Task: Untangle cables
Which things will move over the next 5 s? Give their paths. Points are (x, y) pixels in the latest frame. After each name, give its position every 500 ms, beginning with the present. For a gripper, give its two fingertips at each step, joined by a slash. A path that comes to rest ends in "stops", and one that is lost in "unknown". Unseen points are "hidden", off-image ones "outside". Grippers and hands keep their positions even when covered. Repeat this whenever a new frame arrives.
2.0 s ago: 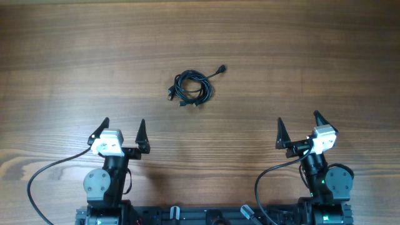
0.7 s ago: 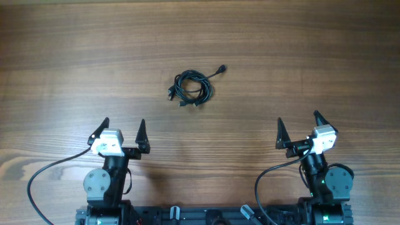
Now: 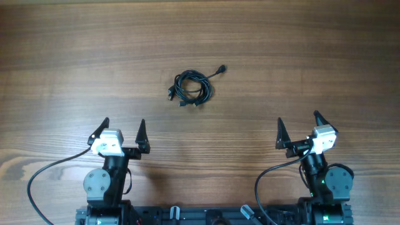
tangled black cable bundle: (193, 88) (193, 88) (193, 88) (193, 88) (193, 88) (193, 88) (194, 87) (196, 86) (198, 81) (210, 69) (214, 66)
robot's left gripper: (109, 119)/(142, 120) (108, 118)/(141, 119) (109, 109)/(142, 111) (117, 85)/(149, 85) (123, 72)/(153, 65) (155, 83)/(174, 74) (168, 86)/(180, 79) (175, 81)/(182, 78) (182, 83)/(183, 83) (192, 65)/(192, 65) (196, 59)/(196, 59)
robot's right gripper: (279, 119)/(313, 112) (270, 124)/(301, 112) (269, 128)/(300, 113) (270, 117)/(301, 102) (264, 85)/(291, 73) (257, 77)/(280, 76) (258, 77)/(279, 77) (258, 77)/(279, 77) (259, 78)/(279, 78) (257, 75)/(276, 72) (252, 72)/(268, 68)

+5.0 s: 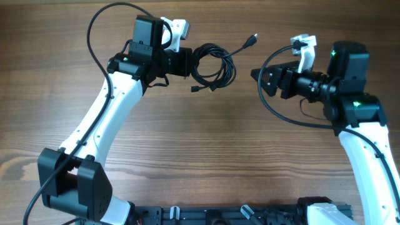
tangled black cable bundle: (214, 66) (211, 60) (181, 58) (203, 89) (216, 101) (216, 103) (216, 103) (216, 103) (218, 96) (221, 88) (223, 75)
robot's left gripper: (196, 59)/(196, 59) (194, 49)/(194, 49) (180, 55)/(180, 55) (201, 83)/(213, 88) (221, 80)/(250, 91) (184, 79)/(212, 76) (182, 83)/(203, 75) (195, 100)/(213, 95) (196, 107)/(204, 106) (202, 100)/(202, 100) (207, 71)/(208, 71)
robot's right gripper: (252, 72)/(268, 68) (248, 66)/(266, 63) (279, 60)/(301, 67) (280, 61)/(303, 69) (290, 59)/(312, 68) (273, 64)/(293, 68) (232, 82)/(248, 83) (240, 81)/(256, 84) (240, 87)/(257, 91) (236, 88)/(252, 90) (231, 72)/(242, 73)

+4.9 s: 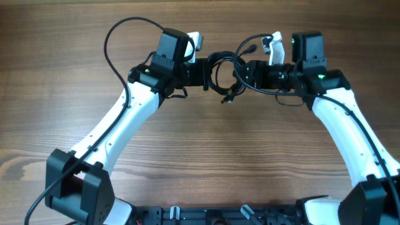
tangled black cable bundle: (226, 73) (212, 83) (212, 83) (222, 80) (222, 77) (215, 82) (193, 85) (211, 96) (218, 100) stops
robot's left gripper: (209, 71)/(210, 71) (196, 80)/(196, 80) (195, 80)/(196, 80) (207, 77)/(208, 77) (209, 76)/(209, 76) (195, 84)/(195, 84) (186, 81)/(187, 81) (208, 88)/(208, 88) (195, 103)/(203, 99) (197, 95)/(209, 93) (207, 95)/(212, 96)
robot's right gripper: (233, 73)/(246, 74) (230, 69)/(242, 71) (215, 68)/(226, 70) (205, 67)/(215, 71) (210, 64)/(212, 65) (218, 72)/(220, 72) (239, 61)/(239, 61) (247, 71)/(248, 71) (246, 70)/(251, 72) stops

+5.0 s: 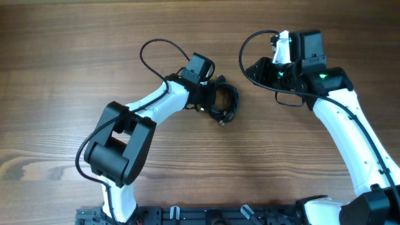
tangled black cable bundle: (221, 101) (224, 102) (221, 88) (221, 88) (221, 87) (221, 84) (220, 82) (219, 82) (218, 75) (218, 71) (216, 65)
robot's left gripper: (207, 95)/(212, 96) (212, 98)/(212, 98) (212, 87)/(212, 87) (214, 88)/(214, 88) (210, 85)/(210, 85) (213, 81)/(213, 81) (211, 79)/(211, 79) (211, 80)/(212, 80) (206, 80)/(206, 80) (205, 77)/(205, 77) (195, 60)/(195, 60)
robot's right gripper: (246, 72)/(252, 74) (236, 73)/(241, 74) (220, 77)/(224, 79) (214, 86)/(218, 87) (212, 83)/(218, 86) (211, 80)/(216, 83) (208, 73)/(210, 74) (217, 81)/(217, 82) (230, 65)/(231, 65) (249, 76)/(250, 76) (262, 77)/(262, 77)

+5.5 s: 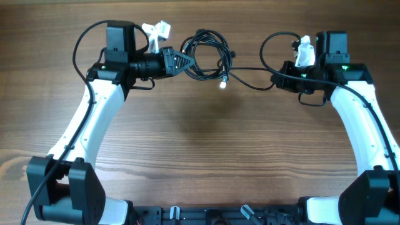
tangled black cable bundle: (214, 59) (201, 69) (203, 76) (212, 68) (202, 67) (201, 71) (202, 73) (208, 70) (217, 76) (216, 85) (211, 86)
robot's left gripper: (192, 61)/(192, 61) (180, 73)/(180, 73) (197, 77)/(197, 77) (205, 66)/(205, 66) (196, 63)/(196, 63) (195, 65)/(195, 65) (194, 71)/(195, 71) (183, 69)/(183, 69) (199, 83)/(199, 83) (199, 83)/(199, 83) (198, 77)/(198, 77)
robot's right gripper: (273, 78)/(274, 78) (312, 71)/(312, 71) (264, 68)/(272, 69) (232, 74)/(243, 74) (222, 77)/(236, 84) (212, 70)/(220, 75) (230, 78)/(230, 78) (286, 76)/(286, 76) (284, 61)/(284, 61) (270, 67)/(279, 73) (214, 81)/(220, 77)

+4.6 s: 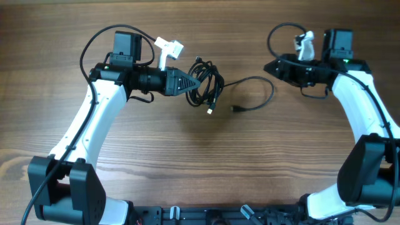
tangled black cable bundle: (214, 87) (211, 86) (207, 84) (203, 83) (202, 83) (214, 76) (222, 80) (219, 79) (215, 70) (209, 75) (203, 80)
robot's left gripper: (198, 83)/(199, 83) (198, 76)/(198, 76) (193, 71)/(193, 71) (193, 71)/(193, 71) (185, 73)/(187, 71) (185, 79)/(196, 72) (191, 79)/(208, 79) (205, 79)/(218, 83) (205, 72)/(210, 72) (197, 70)/(197, 70) (169, 95)/(169, 95)
robot's right gripper: (263, 68)/(273, 72) (208, 84)/(214, 79) (199, 90)/(204, 85) (194, 88)/(198, 84) (208, 67)/(208, 67) (223, 58)/(223, 58) (225, 63)/(225, 63) (221, 65)/(221, 65) (215, 69)/(215, 69) (217, 82)/(217, 82) (238, 82)/(239, 82)

